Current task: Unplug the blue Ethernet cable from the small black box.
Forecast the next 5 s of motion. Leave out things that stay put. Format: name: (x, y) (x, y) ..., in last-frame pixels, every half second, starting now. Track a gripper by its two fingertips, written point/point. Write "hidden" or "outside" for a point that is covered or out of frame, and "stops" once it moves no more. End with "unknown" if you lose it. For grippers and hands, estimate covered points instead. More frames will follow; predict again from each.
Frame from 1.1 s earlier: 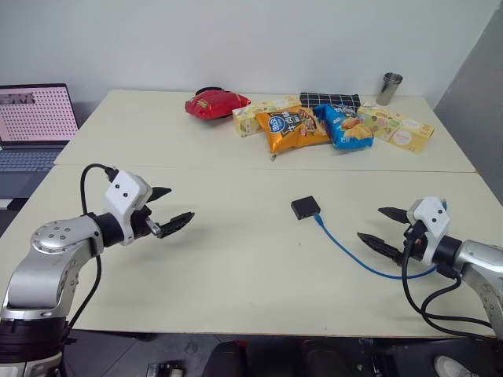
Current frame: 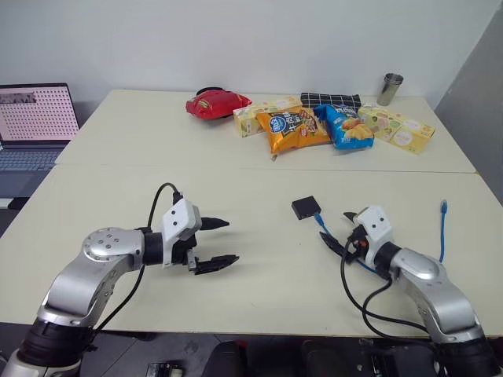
small black box: (306, 207) (306, 208) (298, 212) (262, 225) (250, 224) (252, 228) (254, 230) (253, 227) (252, 225) (251, 226) (246, 225)
blue Ethernet cable: (390, 248) (391, 248) (388, 245) (368, 233) (358, 231) (359, 233) (361, 234) (360, 232) (359, 230) (360, 232) (366, 233)
left gripper: (229, 224)/(239, 257) (236, 214)/(248, 244) (240, 210)/(253, 234) (249, 213)/(258, 229) (254, 220)/(255, 229) (256, 224)/(256, 232) (258, 226)/(256, 234) (256, 224)/(255, 232) (255, 222)/(254, 229) (254, 223)/(254, 231) (249, 222)/(249, 230)
right gripper: (343, 214)/(319, 232) (334, 213)/(320, 223) (318, 217)/(314, 221) (283, 216)/(283, 223) (273, 210)/(272, 220) (276, 207)/(272, 224) (277, 204)/(271, 228) (270, 209)/(265, 226) (271, 212)/(266, 227) (269, 218)/(267, 224) (280, 213)/(277, 218)

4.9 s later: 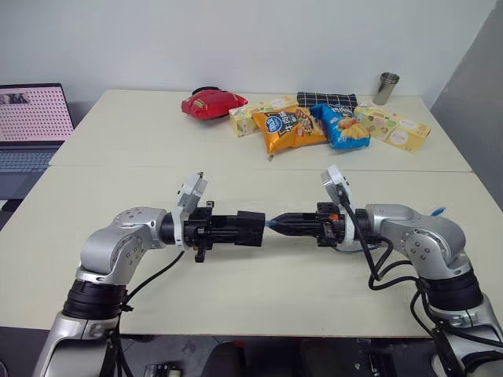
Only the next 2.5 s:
small black box: (250, 229) (230, 212) (204, 192) (186, 188) stops
blue Ethernet cable: (361, 235) (385, 228) stops
left gripper: (253, 225)/(252, 233) (233, 207)/(235, 215) (204, 188)/(210, 193) (178, 186)/(190, 190) (156, 204)/(179, 212) (161, 198)/(180, 215)
right gripper: (270, 220)/(268, 225) (317, 185)/(315, 189) (294, 195)/(288, 212) (284, 205)/(277, 229) (300, 210)/(291, 233) (345, 203)/(334, 222)

